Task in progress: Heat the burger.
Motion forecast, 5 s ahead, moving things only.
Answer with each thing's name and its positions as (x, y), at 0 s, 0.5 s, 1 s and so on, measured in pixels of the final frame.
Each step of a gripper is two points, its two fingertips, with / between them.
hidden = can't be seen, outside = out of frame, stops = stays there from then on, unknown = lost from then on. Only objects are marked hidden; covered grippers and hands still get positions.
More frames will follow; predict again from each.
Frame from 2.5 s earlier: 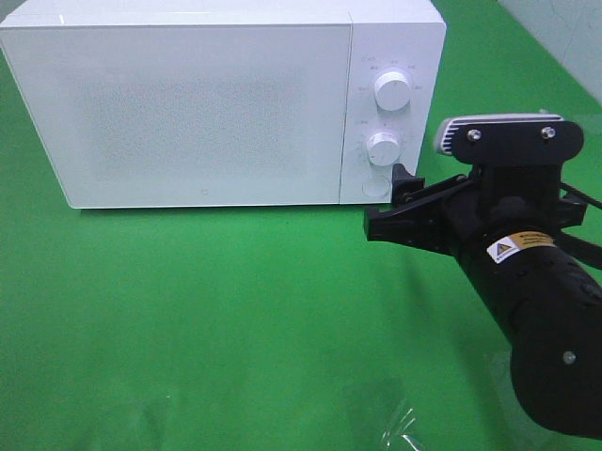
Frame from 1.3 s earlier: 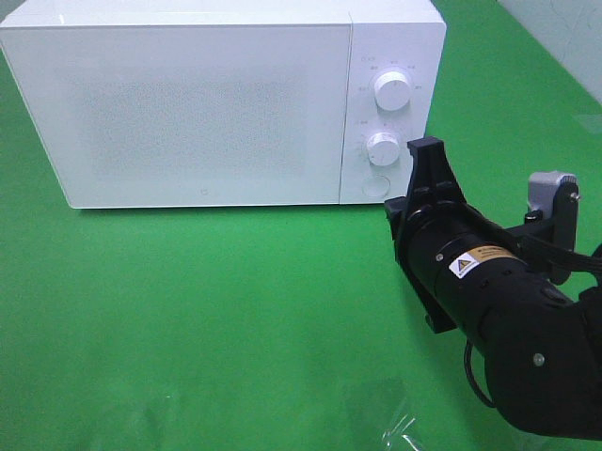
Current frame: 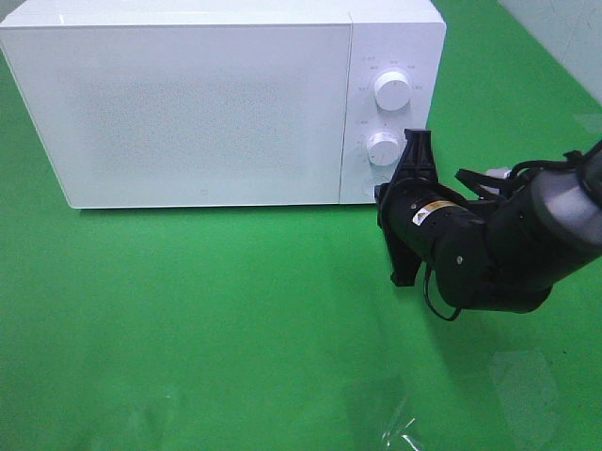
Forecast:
white microwave door: (188, 116) (188, 116) (188, 116) (188, 116) (181, 128) (137, 177) (92, 204) (64, 216) stops
right gripper: (379, 187)/(379, 195) (376, 183)/(376, 191) (374, 180)/(374, 188) (373, 181)/(373, 188) (373, 181)/(373, 188) (373, 181)/(373, 188) (366, 187)/(367, 194) (350, 201)/(353, 208) (348, 223)/(354, 228) (365, 232)/(369, 238) (377, 238)/(380, 246)

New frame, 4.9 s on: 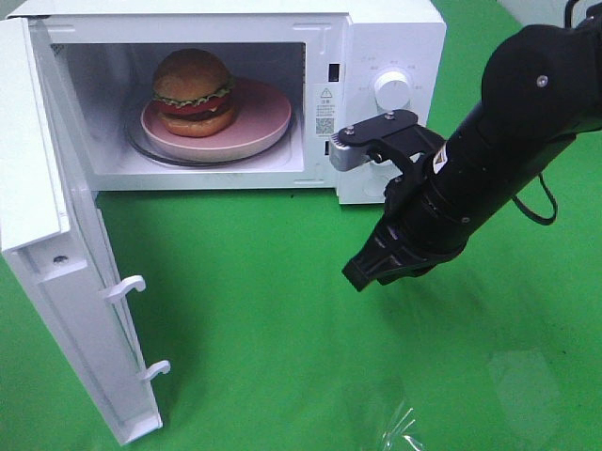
right gripper: (378, 240)/(382, 246) (371, 233)/(372, 246) (349, 197)/(354, 233) (321, 158)/(329, 216) (282, 143)/(288, 199) (247, 132)/(252, 188) (229, 132)/(235, 187) (224, 138)/(230, 188) (227, 148)/(230, 172) (227, 156)/(229, 165) (232, 162)/(233, 170)

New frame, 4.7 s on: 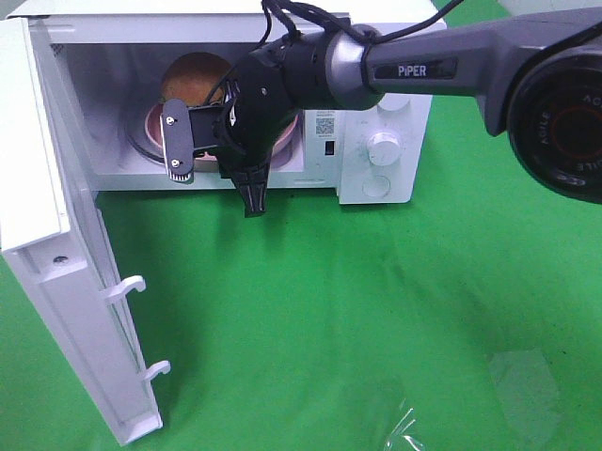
burger: (200, 97) (200, 105) (194, 110) (190, 112) (214, 125) (274, 128) (330, 132) (401, 152) (491, 160) (563, 156) hidden
pink plate: (222, 123) (223, 132) (220, 138) (217, 142) (243, 158) (301, 169) (357, 180) (430, 203) (519, 212) (590, 210) (598, 231)
right gripper: (227, 158)/(229, 166) (235, 165)/(237, 173) (241, 169)/(243, 178) (252, 177)/(254, 186) (286, 193)/(288, 202) (350, 207)/(352, 218) (420, 223)/(421, 235) (507, 248)/(509, 261) (583, 254)/(585, 266) (600, 245)/(600, 258) (600, 275)/(600, 286)

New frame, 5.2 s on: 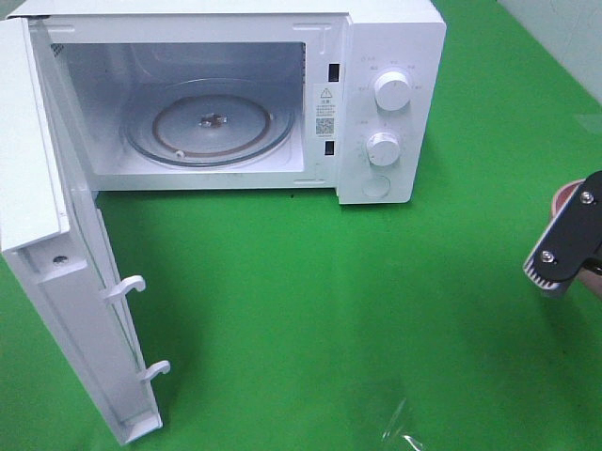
pink plate: (600, 240) (600, 259) (600, 278) (600, 304) (600, 323) (600, 332) stops
right gripper: (600, 287)/(600, 298) outside outside (600, 329)/(600, 340) (600, 332)/(600, 343) (600, 335)/(600, 347) (600, 331)/(600, 346) (600, 327)/(600, 357) (594, 319)/(600, 368) (563, 321)/(583, 375) (543, 319)/(564, 375)

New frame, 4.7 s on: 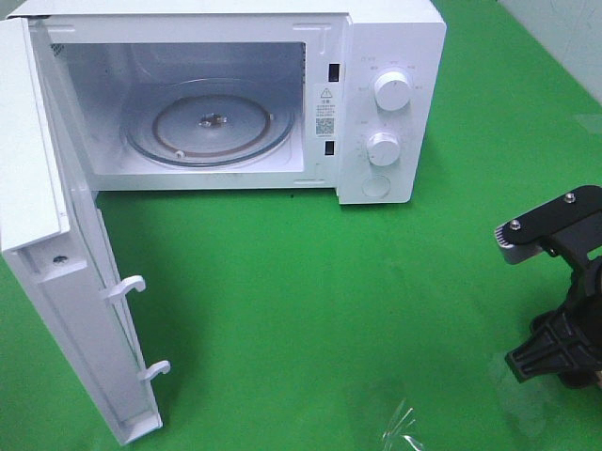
right gripper: (550, 321)/(576, 378) (538, 318)/(557, 374) outside outside outside outside outside outside outside outside outside

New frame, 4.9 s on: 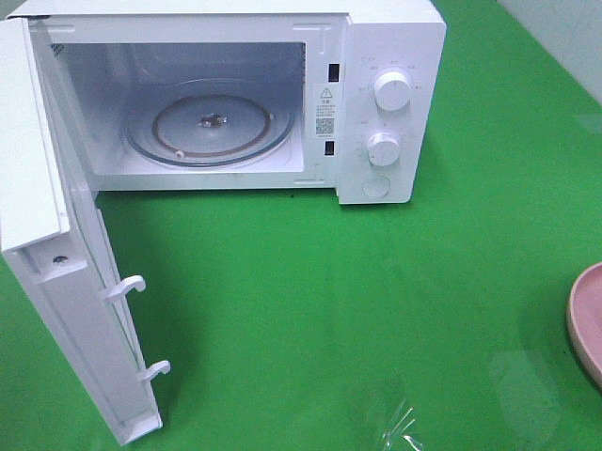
white microwave door: (64, 216) (64, 216) (64, 216) (64, 216) (64, 216) (64, 216) (64, 216) (103, 196) (158, 158) (185, 127) (187, 121)
left gripper: outside outside outside outside outside outside outside outside (96, 140)/(98, 148) (148, 118)/(151, 126) (199, 101)/(202, 109)

